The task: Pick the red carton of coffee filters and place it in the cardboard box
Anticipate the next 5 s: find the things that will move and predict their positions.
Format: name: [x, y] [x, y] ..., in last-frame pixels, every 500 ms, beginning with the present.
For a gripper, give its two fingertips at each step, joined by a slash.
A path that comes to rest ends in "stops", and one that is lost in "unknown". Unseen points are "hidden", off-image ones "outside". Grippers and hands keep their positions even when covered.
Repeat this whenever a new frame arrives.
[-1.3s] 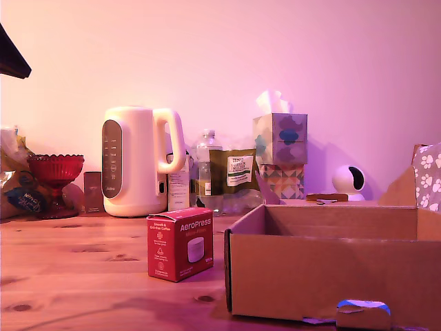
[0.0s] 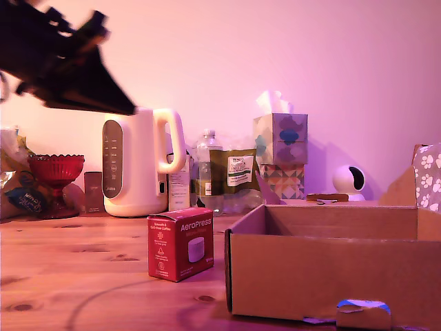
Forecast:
red AeroPress coffee filter carton: [181, 244] [181, 244] [181, 244] [181, 244] [181, 243] [181, 243] [196, 162] [225, 127] [277, 160] [328, 192] [336, 243]
black robot gripper: [132, 114]/[135, 109] [152, 142]/[141, 140] [172, 170]/[147, 171] [188, 198]/[153, 199] [190, 223]/[158, 221] [192, 249]/[164, 243] [204, 168]/[180, 167] [233, 133]/[210, 134] [288, 166]/[260, 166] [342, 199]/[310, 198] [371, 165]/[318, 180]

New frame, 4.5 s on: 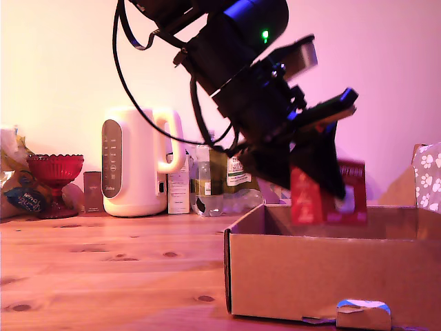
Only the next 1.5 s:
red AeroPress coffee filter carton: [328, 192] [336, 243] stops
black robot gripper: [342, 199]/[310, 198] [371, 165]/[318, 180] [267, 142]/[240, 147] [164, 118]/[161, 115]

